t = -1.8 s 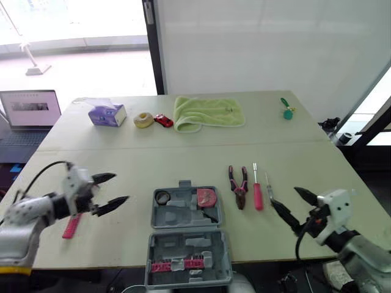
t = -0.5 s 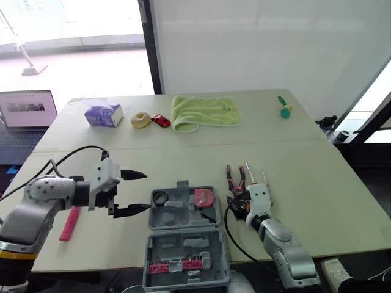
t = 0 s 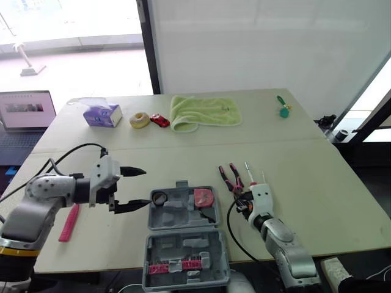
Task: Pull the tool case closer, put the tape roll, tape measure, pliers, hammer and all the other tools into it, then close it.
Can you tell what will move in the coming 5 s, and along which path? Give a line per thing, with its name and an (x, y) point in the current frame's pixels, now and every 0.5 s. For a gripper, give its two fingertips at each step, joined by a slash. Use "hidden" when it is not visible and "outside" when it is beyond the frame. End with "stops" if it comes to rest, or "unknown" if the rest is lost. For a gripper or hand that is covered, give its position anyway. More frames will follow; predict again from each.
pink and black pliers: (234, 185) (205, 193) (182, 202) (178, 210) (173, 213) (172, 215) stops
left gripper: (147, 173)/(152, 201) (124, 192)/(134, 218) (104, 209)/(117, 233) (101, 208)/(114, 232) (104, 205)/(117, 230) (107, 204)/(119, 229) (110, 202)/(122, 227) (114, 200)/(125, 226) (118, 199)/(128, 225) (120, 199)/(130, 225) (123, 203)/(131, 228)
right gripper: (236, 198)/(241, 197) (213, 196)/(217, 194) (195, 199)/(197, 195) (191, 209)/(192, 205) (186, 212)/(187, 208) (183, 214)/(184, 210) (181, 215)/(182, 211) (180, 215)/(180, 211) (179, 207)/(180, 204) (179, 206)/(179, 204) (184, 210)/(185, 207)

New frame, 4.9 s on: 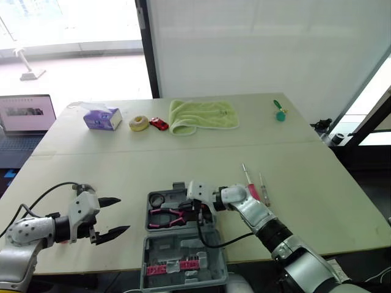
pink and black pliers: (173, 217) (173, 217) (175, 217) (178, 216) (180, 208) (181, 192) (183, 189) stops
grey tool case: (183, 239) (182, 238) (183, 238) (185, 236) (187, 227) (186, 209) (189, 206) stops
left gripper: (122, 200)/(131, 226) (128, 214)/(133, 235) (137, 227)/(139, 239) (148, 232)/(149, 234) (154, 221)/(154, 223) (156, 204)/(155, 206) (159, 200)/(158, 202) (162, 200)/(162, 202) (152, 200)/(151, 202) (93, 203)/(105, 206) (24, 212)/(54, 215)
right gripper: (178, 208)/(179, 206) (209, 217)/(209, 214) (223, 224)/(224, 221) (218, 226)/(218, 225) (215, 219)/(216, 217) (213, 201)/(213, 200) (215, 199)/(216, 197) (218, 200)/(219, 199) (230, 197)/(231, 195) (273, 199)/(284, 194) (317, 207)/(342, 198)

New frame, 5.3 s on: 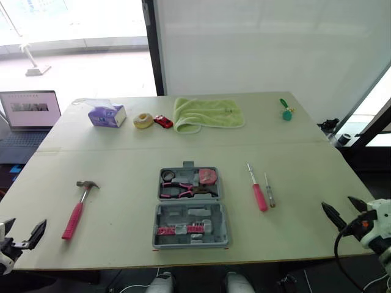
clear tester screwdriver: (269, 190) (270, 190) (271, 190) (273, 190) (274, 190) (276, 190) (274, 185) (276, 176) (261, 204) (252, 221) (251, 223)
left gripper: (15, 218)/(46, 219) (102, 184)/(114, 203) (162, 164)/(164, 191) (173, 167)/(174, 196) (163, 176)/(167, 205) (162, 176)/(167, 204) (161, 173)/(167, 200) (163, 174)/(170, 201) (165, 175)/(172, 202) (165, 178)/(171, 206) (163, 183)/(170, 211)
right gripper: (321, 202)/(348, 197) (290, 199)/(307, 190) (283, 205)/(307, 195) (278, 198)/(301, 193) (267, 187)/(283, 185) (270, 189)/(278, 188) (272, 189)/(277, 186) (273, 184)/(278, 181) (259, 210)/(264, 207) (249, 219)/(257, 218) (243, 213)/(258, 212)

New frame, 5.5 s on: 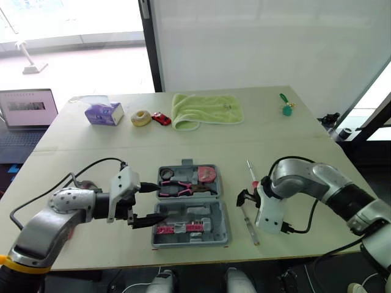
clear tester screwdriver: (250, 225) (249, 223) (248, 225) (241, 226) (236, 226) (236, 226) (235, 226) (234, 225) (233, 226) (232, 226) (233, 223)
right gripper: (238, 206)/(259, 206) (237, 224)/(256, 222) (244, 228)/(252, 229) (232, 221)/(252, 222) (234, 212)/(254, 213) (231, 213)/(252, 215) (231, 217)/(249, 218) (232, 221)/(243, 222) (229, 224)/(246, 224) (224, 222)/(242, 224) (229, 222)/(235, 222)

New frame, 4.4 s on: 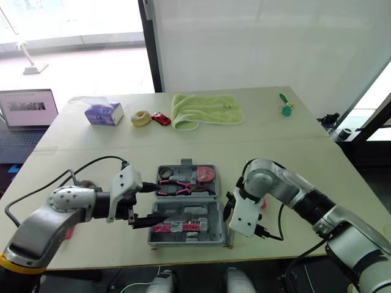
clear tester screwdriver: (233, 226) (230, 225) (244, 214) (244, 228) (254, 221) (246, 222) (244, 220) (246, 220) (239, 211) (204, 185) (185, 200)
left gripper: (161, 188)/(169, 216) (159, 187)/(168, 216) (160, 187)/(169, 215) (165, 188)/(172, 219) (163, 185)/(169, 216) (162, 184)/(167, 215) (161, 182)/(167, 213) (159, 184)/(165, 213) (150, 185)/(157, 212) (123, 193)/(133, 217) (111, 206)/(125, 230)
right gripper: (224, 221)/(244, 223) (225, 224)/(233, 225) (241, 212)/(246, 214) (240, 226)/(244, 223) (246, 216)/(253, 212) (234, 217)/(254, 208) (236, 224)/(255, 211) (237, 220)/(251, 213) (236, 211)/(240, 208) (201, 188)/(203, 184) (182, 202)/(183, 198)

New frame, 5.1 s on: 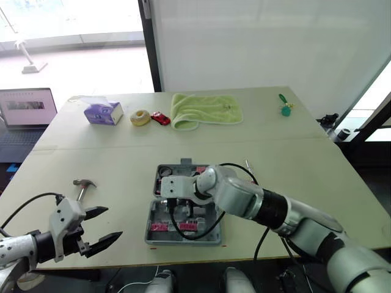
left gripper: (109, 209)/(123, 232) (109, 207)/(123, 230) (110, 204)/(123, 227) (110, 202)/(123, 225) (110, 201)/(123, 224) (114, 195)/(126, 218) (119, 187)/(130, 210) (31, 199)/(56, 206) (12, 219)/(42, 221) (23, 226)/(54, 221) (44, 215)/(73, 209)
right gripper: (178, 205)/(179, 201) (176, 202)/(177, 198) (175, 199)/(176, 194) (173, 197)/(174, 191) (177, 204)/(179, 201) (194, 197)/(195, 194) (213, 186)/(214, 184) (304, 198)/(325, 188) (276, 187)/(291, 175) (228, 201)/(225, 175) (209, 205)/(202, 174)

